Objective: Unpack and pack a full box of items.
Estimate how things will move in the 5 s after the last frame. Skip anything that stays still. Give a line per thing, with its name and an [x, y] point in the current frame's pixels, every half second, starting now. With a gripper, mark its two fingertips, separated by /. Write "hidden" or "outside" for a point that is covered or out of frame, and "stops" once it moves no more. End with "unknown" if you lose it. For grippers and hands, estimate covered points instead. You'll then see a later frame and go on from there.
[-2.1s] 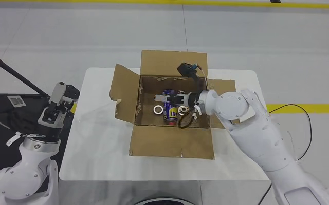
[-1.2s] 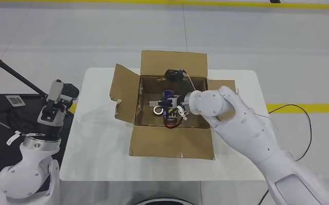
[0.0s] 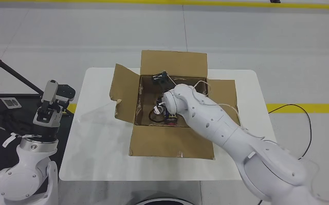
blue WD-40 spray can: [170, 108] [170, 108] [171, 108] [168, 103] [173, 92] [187, 78] [195, 73] [228, 68] [252, 81] [251, 101] [246, 111]
robot's right gripper: [153, 103]/[178, 95] [157, 106]/[182, 99] [162, 107]/[177, 103] [157, 101]/[172, 97] [157, 93]/[174, 89] [183, 67]/[197, 68] [186, 66]/[198, 67] [222, 56]/[234, 60] [246, 71]/[260, 77] [244, 97]/[258, 103] [237, 105]/[250, 111]

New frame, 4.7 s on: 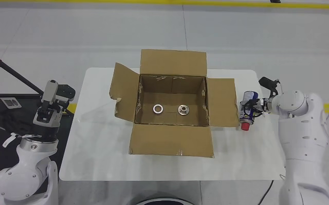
blue WD-40 spray can: [248, 110] [245, 112] [244, 112] [243, 111] [241, 110] [239, 109] stops
robot's right gripper: [240, 102]/[254, 108] [236, 106]/[249, 112] [234, 106]/[248, 112] [233, 102]/[254, 110] [233, 101]/[257, 110] [232, 101]/[256, 110] [233, 100]/[258, 109] [239, 83]/[267, 92] [198, 70]/[225, 69] [167, 93]/[186, 86] [176, 100]/[177, 99]

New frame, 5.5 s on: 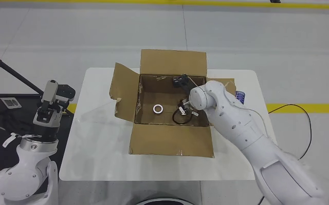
metal flange: [184, 110] [184, 110] [184, 110] [183, 109] [182, 108] [179, 99] [185, 78] [223, 69] [250, 92] [254, 103] [253, 108]
robot's right gripper: [175, 107]/[190, 102] [177, 108]/[188, 105] [179, 109]/[186, 107] [180, 110]/[185, 108] [178, 106]/[182, 104] [174, 100]/[179, 99] [184, 77]/[187, 76] [219, 64]/[222, 64] [252, 90]/[257, 92] [255, 104]/[259, 106] [252, 105]/[257, 107]

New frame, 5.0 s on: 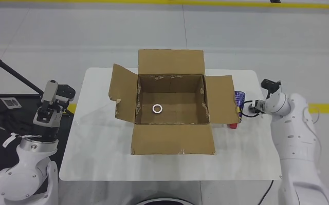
silver ring: [157, 109] [157, 109] [157, 109] [157, 109] [157, 109] [157, 109] [157, 109] [158, 107] [157, 99] [168, 91] [182, 83]
robot's right gripper: [252, 105]/[257, 107] [250, 100]/[264, 106] [231, 66]/[259, 73] [167, 88]/[192, 79] [153, 108]/[172, 99] [151, 109]/[165, 101] [157, 108]/[167, 103] [160, 106]/[161, 106] [160, 97]/[160, 96] [162, 94]/[162, 94] [176, 84]/[177, 84]

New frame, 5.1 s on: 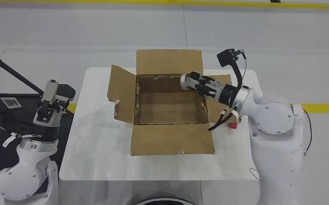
silver ring: [185, 82] [247, 90] [256, 121] [254, 124] [252, 126] stops
robot's right gripper: [185, 79]/[185, 79] [249, 89]/[249, 89] [260, 121]/[260, 121] [255, 127]/[255, 127] [250, 126]/[257, 129] [248, 113]/[271, 122] [226, 84]/[243, 97] [212, 94]/[226, 102] [218, 92]/[235, 99] [232, 86]/[247, 96] [246, 104]/[272, 109]

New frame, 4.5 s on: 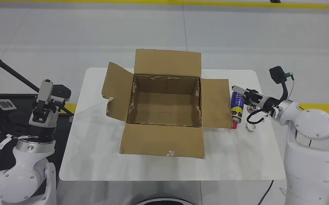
silver ring: [251, 126] [251, 126] [251, 126] [251, 126] [251, 126] [252, 122] [227, 111] [191, 97] [171, 97] [161, 104] [158, 107]
robot's right gripper: [232, 86]/[247, 96] [247, 106]/[273, 110] [255, 121]/[272, 120] [251, 124]/[264, 124] [250, 125]/[258, 125] [254, 125]/[254, 125] [252, 96]/[253, 96] [195, 83]/[195, 82] [166, 97]/[167, 97] [159, 102]/[159, 102] [155, 106]/[162, 100]

